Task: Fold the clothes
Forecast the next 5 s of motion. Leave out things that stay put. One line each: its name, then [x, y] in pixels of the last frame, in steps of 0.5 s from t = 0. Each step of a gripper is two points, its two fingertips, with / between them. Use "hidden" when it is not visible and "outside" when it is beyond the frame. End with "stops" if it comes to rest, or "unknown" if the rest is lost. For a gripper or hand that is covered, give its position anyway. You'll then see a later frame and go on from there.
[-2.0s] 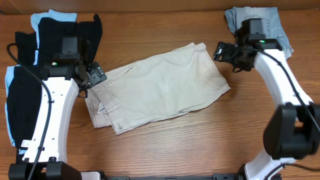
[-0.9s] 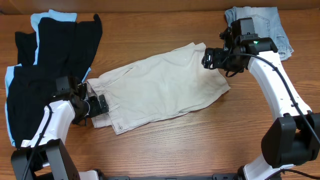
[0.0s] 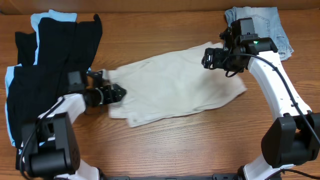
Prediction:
beige shorts: [175, 84] [191, 84] [187, 90] [168, 89] [155, 84] [155, 83] [160, 81] [174, 79] [179, 81] stops
robot's left gripper: [117, 97]/[128, 94] [136, 99]/[136, 99] [128, 103]/[128, 103] [110, 84]/[110, 84] [102, 73]/[102, 73] [100, 70]/[100, 70] [130, 63]/[130, 63] [166, 52]/[166, 52] [190, 62]/[191, 62] [191, 62]/[212, 63] [178, 41]/[202, 41]
robot's right gripper: [203, 62]/[225, 65] [202, 56]/[224, 59] [205, 58]/[221, 60] [203, 66]/[214, 68] [204, 76]/[204, 76] [205, 84]/[205, 84] [205, 89]/[205, 89] [204, 89]/[204, 89] [204, 88]/[204, 88] [230, 51]/[240, 57] [227, 52]/[245, 63]

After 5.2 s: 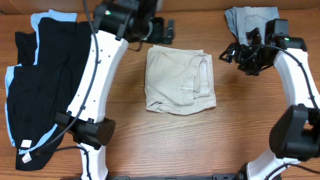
beige shorts: [180, 80] [180, 80] [167, 81] [163, 71] [170, 55] [193, 38] [226, 21] [253, 8] [254, 15] [255, 26] [257, 31]
robot's left gripper: [146, 36]/[172, 36] [118, 38]/[145, 38] [116, 39]/[144, 39] [116, 39]/[144, 39] [116, 39]/[144, 39] [116, 39]/[144, 40] [116, 39]/[144, 39] [116, 39]/[144, 39] [116, 38]/[144, 38] [117, 37]/[145, 37] [119, 39]/[146, 39]
robot's right gripper: [219, 58]/[237, 67] [202, 73]/[219, 79] [187, 71]/[199, 80] [167, 83]/[168, 83] [179, 60]/[179, 60] [206, 19]/[207, 20] outside outside outside [277, 22]/[277, 28] [267, 50]/[273, 68]

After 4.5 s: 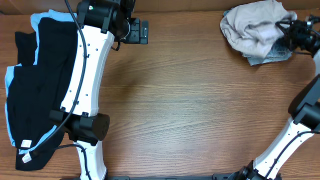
beige shorts: [255, 27] [257, 31] stops
robot's left gripper: [117, 37]/[145, 37] [119, 39]/[146, 39] [124, 41]/[149, 41] [126, 40]/[150, 40] [126, 41]/[150, 41] [125, 44]/[149, 44] stops
robot's right gripper: [277, 24]/[277, 33] [267, 50]/[274, 68] outside [259, 31]/[279, 40] outside outside [315, 35]/outside [260, 104]/[290, 113] [254, 82]/[276, 91] [222, 94]/[243, 92] [223, 102]/[245, 103]

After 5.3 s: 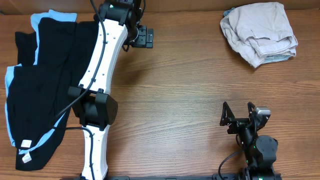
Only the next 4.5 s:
robot's left gripper: [125, 44]/[149, 44] [125, 44]/[149, 44] [126, 44]/[150, 45] [113, 31]/[142, 31] [70, 68]/[102, 68] [78, 92]/[108, 94] [84, 102]/[112, 103] [87, 106]/[114, 107] stops

